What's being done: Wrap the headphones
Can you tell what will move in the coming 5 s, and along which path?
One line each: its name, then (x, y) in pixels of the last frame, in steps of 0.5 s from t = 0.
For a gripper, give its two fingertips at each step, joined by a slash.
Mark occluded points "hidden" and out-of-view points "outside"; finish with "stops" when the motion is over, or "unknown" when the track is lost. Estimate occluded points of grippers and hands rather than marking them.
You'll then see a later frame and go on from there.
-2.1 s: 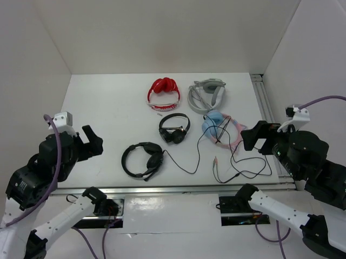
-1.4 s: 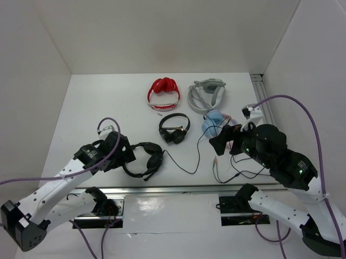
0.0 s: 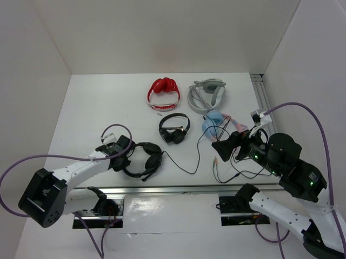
black wired headset with microphone: (143, 160) (149, 158) (142, 143) (141, 122) (138, 114) (137, 103) (141, 93) (144, 84) (133, 85) (127, 92) (125, 95)
robot's left gripper: (121, 167)/(124, 165) (131, 166)/(131, 166) (114, 145)/(114, 145) (114, 126)/(114, 126) (112, 118)/(112, 118) (105, 105)/(105, 105) (124, 94)/(124, 94) (126, 103)/(126, 103) (116, 105)/(116, 105) (109, 111)/(109, 111) (107, 111)/(107, 111)
robot's right gripper: (212, 142)/(229, 136) (213, 140)/(229, 133) (193, 137)/(205, 123) (175, 133)/(187, 119) (169, 125)/(179, 116) (173, 128)/(173, 128) (173, 126)/(174, 125) (162, 130)/(162, 130) (139, 158)/(139, 158) (134, 169)/(134, 169) (123, 167)/(123, 167)

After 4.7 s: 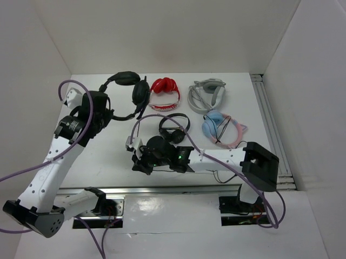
black wired headset with microphone: (127, 93) (124, 97) (125, 108) (135, 127) (150, 147) (153, 156) (149, 151) (143, 118) (142, 85) (133, 69) (122, 71)
robot's left gripper: (109, 112)/(109, 112) (107, 113)/(107, 113) (101, 125)/(101, 125) (108, 135)/(108, 135) (127, 144)/(127, 144) (134, 151)/(134, 151) (132, 141)/(132, 141) (120, 117)/(120, 117) (123, 90)/(123, 90) (109, 76)/(109, 76) (100, 84)/(100, 84)
robot's right gripper: (132, 169)/(132, 169) (119, 168)/(119, 168) (124, 166)/(124, 166) (149, 141)/(149, 141) (168, 121)/(169, 121) (176, 106)/(178, 104) (164, 116)/(167, 112) (155, 141)/(156, 138) (154, 159)/(155, 155) (153, 175)/(154, 171) (153, 176)/(153, 176)

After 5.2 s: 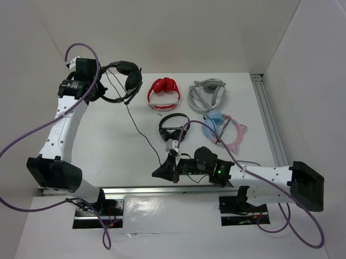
black wired headset with microphone: (123, 80) (123, 102) (140, 126) (157, 144) (159, 142) (156, 109) (151, 81) (140, 78) (135, 94) (144, 123) (161, 150)
robot's left gripper: (100, 92)/(100, 92) (101, 110)/(101, 110) (114, 126)/(114, 126) (134, 140)/(134, 140) (135, 130)/(135, 130) (126, 106)/(126, 106) (128, 87)/(128, 87) (112, 82)/(112, 82) (107, 101)/(107, 101) (121, 124)/(121, 124) (139, 142)/(139, 142)
robot's right gripper: (152, 174)/(152, 174) (152, 155)/(152, 155) (163, 113)/(163, 113) (186, 86)/(186, 86) (175, 100)/(175, 100) (153, 124)/(153, 124) (151, 158)/(151, 156) (154, 176)/(153, 172) (151, 149)/(151, 149) (170, 110)/(170, 110) (193, 92)/(193, 92)

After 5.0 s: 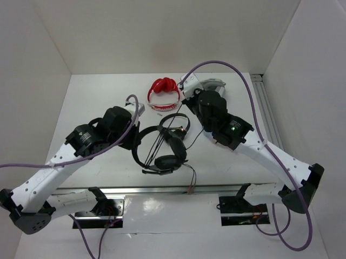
black wired headset with microphone: (161, 150) (158, 137) (152, 111) (139, 81) (132, 91) (139, 117) (157, 144) (157, 153) (156, 146) (157, 131) (155, 121)
robot's left gripper: (139, 142)/(139, 142) (132, 128)/(132, 128) (131, 112)/(131, 112) (112, 92)/(112, 92) (102, 97)/(102, 97) (112, 117)/(112, 117) (133, 138)/(133, 138) (138, 138)/(138, 138) (131, 138)/(131, 138) (131, 124)/(131, 124) (130, 117)/(130, 117)
robot's right gripper: (193, 92)/(193, 92) (174, 99)/(174, 99) (154, 132)/(154, 131) (149, 160)/(149, 159) (142, 180)/(142, 180) (146, 151)/(146, 151) (178, 114)/(178, 114) (182, 104)/(182, 104) (172, 111)/(173, 111) (154, 133)/(155, 132) (151, 140)/(152, 138)

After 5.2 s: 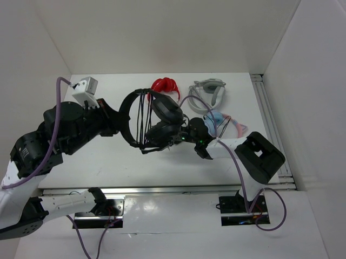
black wired headset with microphone: (153, 119) (148, 115) (145, 112) (136, 101) (137, 105) (143, 119) (153, 141) (162, 151) (160, 149) (155, 147) (147, 134)
robot's left gripper: (128, 116)/(128, 116) (123, 114)/(123, 114) (120, 113)/(120, 113) (107, 100)/(107, 100) (110, 112)/(110, 112) (116, 118)/(116, 118) (135, 140)/(135, 140) (141, 143)/(141, 143) (137, 140)/(137, 140) (131, 141)/(131, 141) (127, 134)/(127, 134)
robot's right gripper: (150, 138)/(151, 136) (151, 141)/(152, 139) (150, 144)/(150, 144) (146, 170)/(147, 170) (142, 180)/(142, 179) (146, 149)/(146, 148) (170, 124)/(171, 123) (174, 119)/(175, 119) (173, 118)/(180, 111) (189, 102)/(208, 94) (189, 100)/(208, 94)

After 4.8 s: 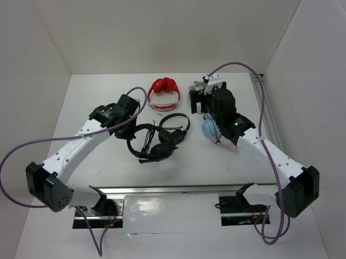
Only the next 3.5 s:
black wired headset with microphone: (153, 143) (140, 120) (132, 105) (126, 97) (125, 92) stops
robot's left gripper: (130, 138)/(130, 138) (117, 124)/(117, 124) (109, 122)/(109, 122) (110, 100)/(110, 100) (108, 100)/(108, 100) (105, 105)/(117, 97) (85, 90)/(99, 77) (87, 138)/(105, 132)
robot's right gripper: (191, 99)/(211, 94) (187, 115)/(203, 108) (188, 129)/(203, 122) (185, 138)/(199, 131) (185, 140)/(198, 131) (186, 142)/(199, 134) (191, 129)/(209, 125) (211, 127)/(229, 122)

